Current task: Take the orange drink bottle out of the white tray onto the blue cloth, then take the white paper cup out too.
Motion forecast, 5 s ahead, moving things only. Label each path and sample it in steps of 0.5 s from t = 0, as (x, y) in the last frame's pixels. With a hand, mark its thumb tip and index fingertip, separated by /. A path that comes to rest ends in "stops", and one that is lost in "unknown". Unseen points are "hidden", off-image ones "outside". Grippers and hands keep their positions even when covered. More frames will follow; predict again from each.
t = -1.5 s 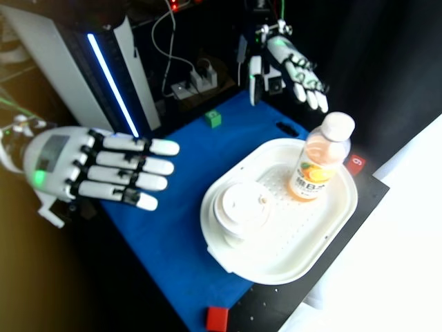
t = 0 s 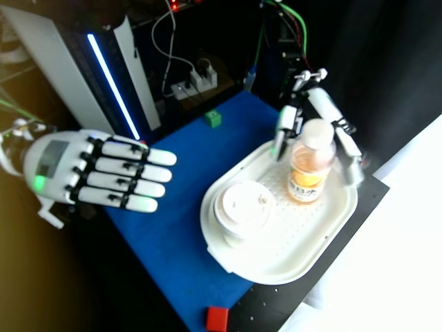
orange drink bottle: (311, 163) (301, 129) (264, 71) (249, 91) (253, 111) (255, 107) (258, 103) stops
white paper cup with lid: (242, 213) (242, 213) (242, 213) (242, 213) (242, 213) (242, 213) (242, 213) (242, 213) (242, 213) (228, 193) (212, 180)
left robot hand: (146, 147)/(175, 159) (146, 148)/(175, 159) (145, 149)/(175, 160) (145, 149)/(175, 161) (145, 151)/(174, 163) (171, 157)/(207, 159) (197, 163)/(240, 154) (242, 187)/(298, 182) (238, 194)/(296, 202) (219, 176)/(269, 166) (203, 164)/(250, 147)
right robot hand: (276, 159)/(356, 183) (268, 137)/(329, 152) (237, 83)/(282, 86) (227, 98)/(266, 113) (233, 106)/(291, 133) (239, 95)/(308, 113) (245, 84)/(325, 93) (250, 77)/(330, 87) (253, 76)/(333, 84) (255, 75)/(335, 82) (257, 74)/(337, 80)

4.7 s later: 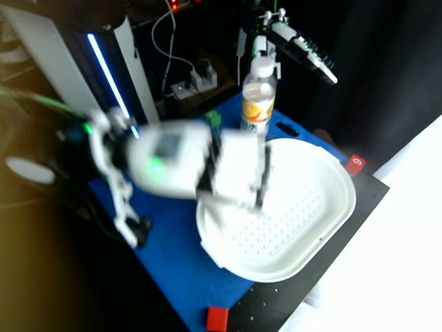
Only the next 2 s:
white paper cup with lid: (222, 185) (206, 177) (189, 168) (176, 161) (176, 161)
left robot hand: (211, 169)/(258, 152) (197, 160)/(245, 144) (184, 150)/(231, 135) (169, 136)/(216, 120) (148, 107)/(193, 77)

